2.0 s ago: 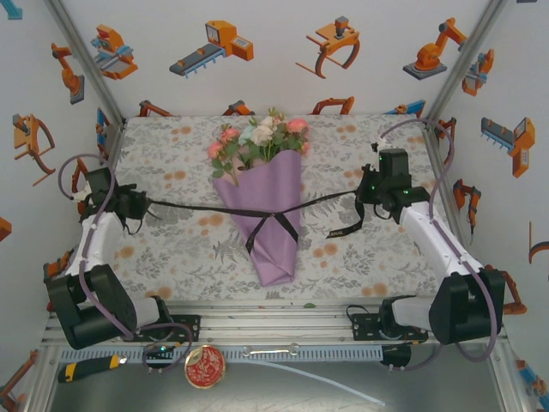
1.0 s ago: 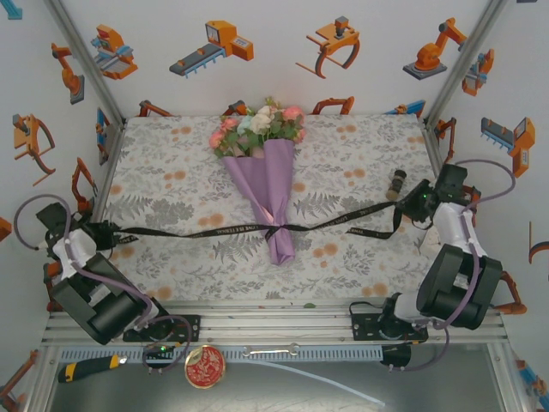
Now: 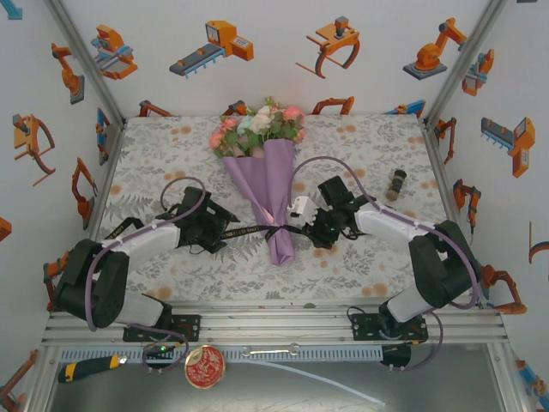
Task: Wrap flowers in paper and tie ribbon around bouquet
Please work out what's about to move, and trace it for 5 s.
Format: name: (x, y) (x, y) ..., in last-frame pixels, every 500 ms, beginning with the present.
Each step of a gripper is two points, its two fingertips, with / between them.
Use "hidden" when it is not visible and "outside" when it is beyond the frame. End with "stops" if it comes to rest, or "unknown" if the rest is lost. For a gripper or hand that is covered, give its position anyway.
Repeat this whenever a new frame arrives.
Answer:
black printed ribbon: (256, 229) (264, 228) (254, 230) (255, 229) (257, 227) (256, 233) (261, 233) (261, 233) (263, 233) (267, 231) (272, 229)
robot's left gripper: (214, 234)/(224, 215) (237, 224)/(237, 223) (217, 227)/(217, 227) (217, 229)/(217, 229) (207, 224)/(207, 224) (197, 235)/(197, 235) (180, 182)/(200, 177) (172, 194)/(196, 208) (175, 211)/(193, 224) (178, 225)/(188, 231) (203, 187)/(203, 187)
robot's right gripper: (306, 240)/(309, 230) (305, 229)/(305, 229) (327, 218)/(328, 218) (275, 234)/(285, 220) (298, 217)/(298, 217) (321, 218)/(321, 218) (316, 200)/(331, 193) (329, 233)/(337, 219) (323, 212)/(323, 212) (321, 202)/(321, 202) (317, 196)/(317, 196)

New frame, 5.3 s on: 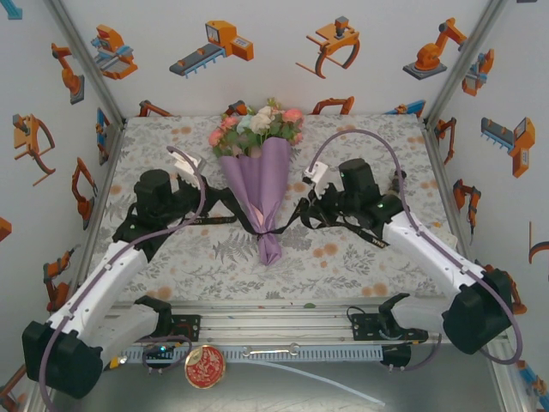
black printed ribbon: (274, 227) (269, 223) (263, 224) (260, 225) (259, 225) (258, 225) (257, 225) (258, 221) (264, 222) (264, 225) (262, 227)
robot's left gripper: (219, 181)/(219, 181) (219, 190)/(219, 190) (216, 201)/(216, 201) (228, 194)/(228, 194) (220, 183)/(230, 186) (210, 196)/(221, 197) (221, 200)/(222, 200) (230, 194)/(230, 194) (279, 237)/(289, 227) (231, 198)/(242, 189) (238, 203)/(248, 191)
robot's right gripper: (301, 203)/(301, 203) (272, 178)/(272, 178) (222, 186)/(229, 179) (240, 197)/(245, 183) (239, 194)/(239, 194) (252, 208)/(252, 208) (255, 210)/(255, 210) (257, 193)/(257, 193) (266, 183)/(266, 183) (263, 193)/(263, 193) (253, 204)/(253, 204)

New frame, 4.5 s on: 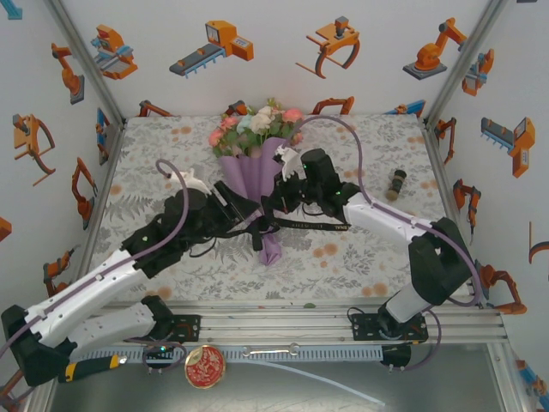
black printed ribbon: (264, 225) (262, 227) (262, 227) (262, 227) (261, 227) (260, 227) (258, 228) (256, 235) stops
robot's left gripper: (232, 198)/(243, 190) (238, 203)/(247, 191) (246, 196)/(246, 196) (242, 197)/(242, 197) (242, 196)/(242, 196) (240, 195)/(240, 195) (236, 190)/(236, 190) (211, 217)/(213, 215) (205, 200)/(218, 195) (266, 212)/(276, 214) (275, 219)/(277, 220)
robot's right gripper: (263, 192)/(263, 192) (253, 204)/(253, 204) (253, 203)/(260, 197) (239, 230)/(248, 228) (239, 233)/(253, 232) (243, 232)/(243, 232) (246, 230)/(246, 230) (267, 237)/(267, 237) (268, 247)/(268, 247) stops

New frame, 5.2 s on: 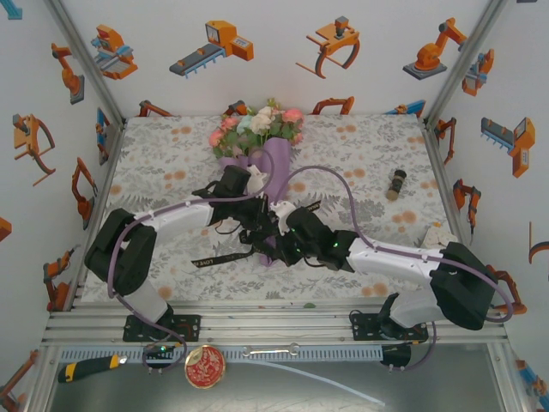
robot's left gripper: (275, 217)/(276, 217) (273, 214)/(273, 214) (273, 211)/(273, 211) (266, 207)/(271, 206) (260, 202)/(267, 202) (272, 213)/(272, 213) (264, 209)/(264, 209) stops
robot's right gripper: (271, 242)/(271, 242) (270, 223)/(272, 222) (268, 222)/(276, 217) (269, 216)/(269, 216) (270, 215)/(270, 215) (268, 219)/(273, 214) (276, 222)/(285, 217) (273, 229)/(276, 227) (246, 250)/(258, 242) (251, 248)/(251, 248) (272, 217)/(272, 217)

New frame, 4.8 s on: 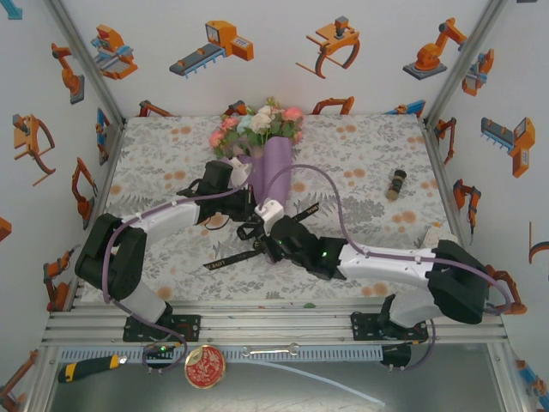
robot's left gripper: (264, 206)/(264, 206) (264, 208)/(264, 208) (264, 205)/(264, 205) (263, 208)/(264, 208) (252, 199)/(261, 199) (261, 204)/(264, 204) (264, 209)/(270, 209) (268, 213)/(273, 213) (269, 211)/(269, 211) (267, 206)/(267, 206) (267, 204)/(267, 204)
robot's right gripper: (259, 231)/(259, 231) (266, 218)/(273, 214) (263, 213)/(270, 207) (262, 210)/(262, 210) (267, 214)/(267, 214) (267, 214)/(267, 214) (268, 215)/(268, 215) (269, 214)/(269, 214) (270, 220)/(275, 214) (273, 225)/(280, 218) (267, 207)/(275, 202)

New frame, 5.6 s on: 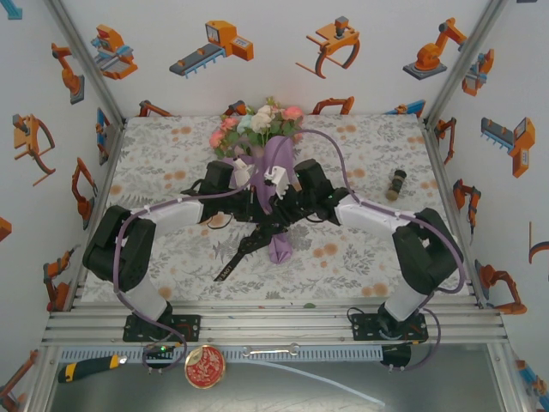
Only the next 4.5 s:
robot's left gripper: (269, 208)/(269, 208) (267, 208)/(267, 208) (259, 202)/(266, 203) (267, 205)/(270, 205) (270, 204)/(270, 204) (269, 206)/(269, 206) (264, 214)/(264, 214) (261, 216)/(261, 216) (254, 209)/(262, 210) (222, 223)/(233, 218)
robot's right gripper: (264, 212)/(268, 204) (262, 211)/(262, 211) (271, 206)/(271, 206) (267, 205)/(267, 205) (268, 207)/(272, 200) (264, 208)/(268, 201) (258, 218)/(262, 203) (253, 221)/(254, 210) (252, 216)/(252, 216) (256, 212)/(256, 212)

